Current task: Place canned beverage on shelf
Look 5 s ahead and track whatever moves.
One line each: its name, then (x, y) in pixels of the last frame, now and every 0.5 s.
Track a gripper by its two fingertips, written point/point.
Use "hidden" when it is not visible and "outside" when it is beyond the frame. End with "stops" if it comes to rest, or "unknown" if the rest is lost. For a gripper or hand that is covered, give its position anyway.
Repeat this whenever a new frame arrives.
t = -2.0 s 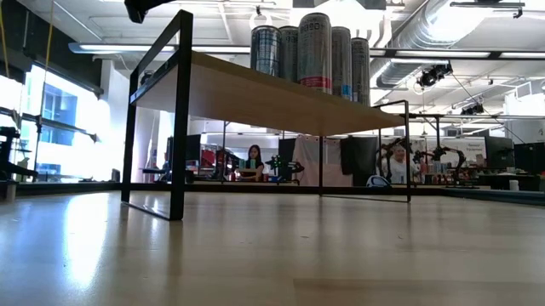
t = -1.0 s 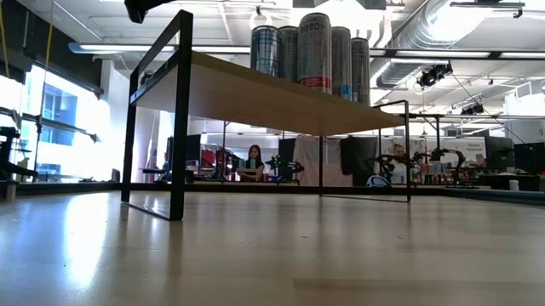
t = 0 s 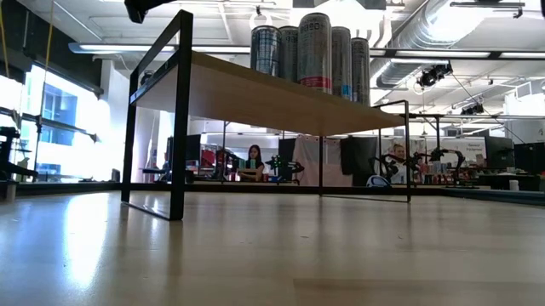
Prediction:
blue and silver Red Bull can: hidden hidden hidden hidden hidden hidden hidden hidden hidden (493, 128) (476, 130)
robot's right gripper: outside outside outside outside outside outside outside outside outside outside (515, 89)/(514, 89)

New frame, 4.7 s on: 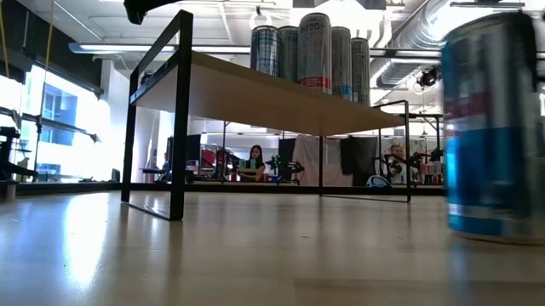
blue and silver Red Bull can: (493, 128) (464, 132) (458, 133) stops
robot's right gripper: outside outside outside outside outside outside outside outside outside/(543, 181) outside/(495, 159) (509, 86)/(464, 143)

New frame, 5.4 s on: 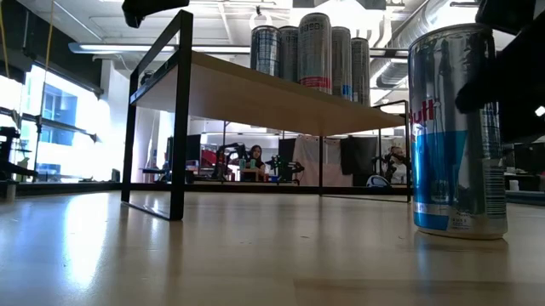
blue and silver Red Bull can: (456, 133) (456, 133) (456, 133) (456, 133) (446, 106) (429, 61) (406, 24) (360, 16) (315, 7) (281, 4) (297, 13)
robot's right gripper: (459, 101)/(439, 147) (472, 126)/(439, 168) (445, 137)/(423, 172) (440, 129)/(420, 167) (431, 129)/(416, 158) (437, 82)/(419, 119) outside/(381, 24) outside outside outside outside

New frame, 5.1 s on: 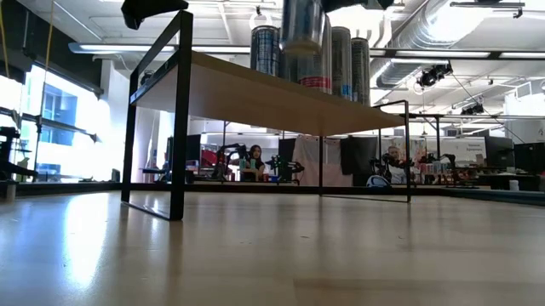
blue and silver Red Bull can: (302, 15) (301, 36) (290, 43) stops
robot's right gripper: outside/(303, 10) (282, 28)/(305, 42) (271, 51)/(294, 63) (271, 52)/(295, 64) (270, 51)/(296, 64) (267, 54)/(293, 67) (267, 55)/(293, 69) (265, 55)/(303, 72) (273, 48)/(307, 65) (292, 36)/(323, 58) outside/(347, 17)

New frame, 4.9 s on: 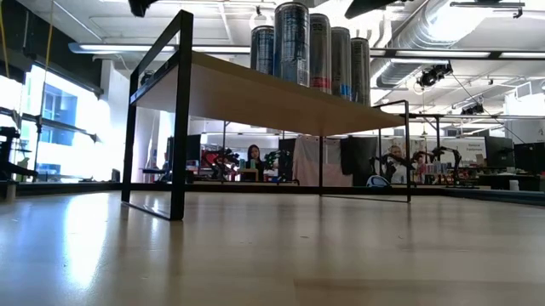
robot's right gripper: outside/(345, 22) outside/(337, 10) outside (339, 21)/(339, 21) (306, 19)/(306, 19) (308, 27)/(308, 27) (300, 46)/(300, 46) (288, 59)/(288, 59) (292, 62)/(292, 62) (290, 68)/(290, 68) (282, 63)/(282, 63)

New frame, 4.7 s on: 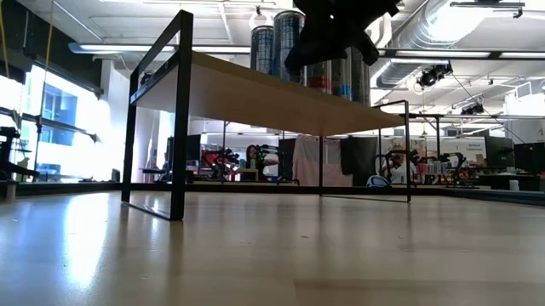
robot's right gripper: (288, 67)/(288, 67) (280, 62)/(280, 62) (283, 62)/(283, 62) (284, 65)/(284, 65) (281, 66)/(281, 66) outside outside outside outside (404, 6)/(404, 6) (418, 28)/(418, 28)

